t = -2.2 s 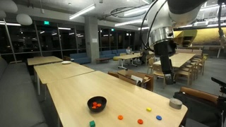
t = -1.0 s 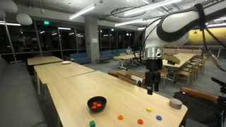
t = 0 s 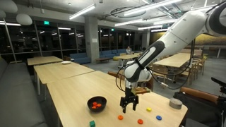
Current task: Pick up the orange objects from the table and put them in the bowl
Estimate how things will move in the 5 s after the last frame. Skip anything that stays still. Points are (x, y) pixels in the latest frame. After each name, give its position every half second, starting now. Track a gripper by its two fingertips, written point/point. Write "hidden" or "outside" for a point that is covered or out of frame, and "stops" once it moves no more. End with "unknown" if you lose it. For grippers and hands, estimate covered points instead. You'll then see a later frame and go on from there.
gripper: (134, 110)/(125, 113) (128, 111)/(118, 113) (127, 112)/(117, 113) (128, 112)/(118, 114) (126, 114)/(115, 116) (124, 118)/(113, 120) (126, 117)/(115, 118) (128, 116)/(118, 118) (128, 116)/(118, 119) (127, 116)/(117, 118) (125, 118)/(119, 119)

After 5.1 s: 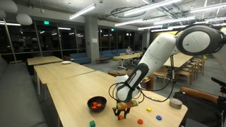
light orange ring: (121, 117) (118, 111) (116, 104) (111, 99) (106, 98) (104, 102) (102, 105) stops
gripper: (125, 118)/(119, 119) (123, 117)/(118, 118) (118, 105)/(114, 106) (113, 96)/(109, 98) (109, 98)/(105, 99) (106, 100)/(103, 102) (105, 97)/(100, 100) (113, 97)/(106, 100) (122, 100)/(116, 102) (130, 117)/(123, 120) outside

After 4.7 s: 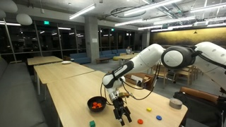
gripper: (131, 122)/(124, 125) outside (125, 124)/outside (124, 125)/outside outside outside outside outside outside stops

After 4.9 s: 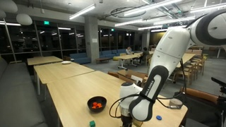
dark orange piece: hidden hidden hidden (123, 122) (116, 104) (110, 94) (105, 99) (100, 104) (97, 107) stops
gripper: outside outside outside (124, 121)/(121, 125) (117, 100)/(114, 103) (111, 92)/(108, 94) (105, 91)/(102, 93) (101, 94)/(98, 96) (102, 98)/(97, 101) (105, 100)/(99, 104) (115, 106)/(108, 111)

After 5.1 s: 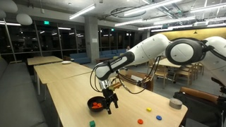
gripper: (117, 108)/(111, 114) (120, 120)/outside (123, 126)/outside outside outside outside outside outside outside outside outside

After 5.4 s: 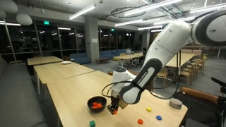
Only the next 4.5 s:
small orange piece: (115, 112) (107, 102) (101, 94) (100, 100) (99, 105) stops
gripper: (116, 111)/(112, 114) (108, 96)/(105, 99) (102, 93)/(99, 95) (103, 94)/(97, 97) (106, 94)/(99, 98) (113, 98)/(105, 101) (126, 106)/(116, 108) (135, 115)/(124, 114) (141, 119)/(129, 116) (143, 123)/(131, 119)

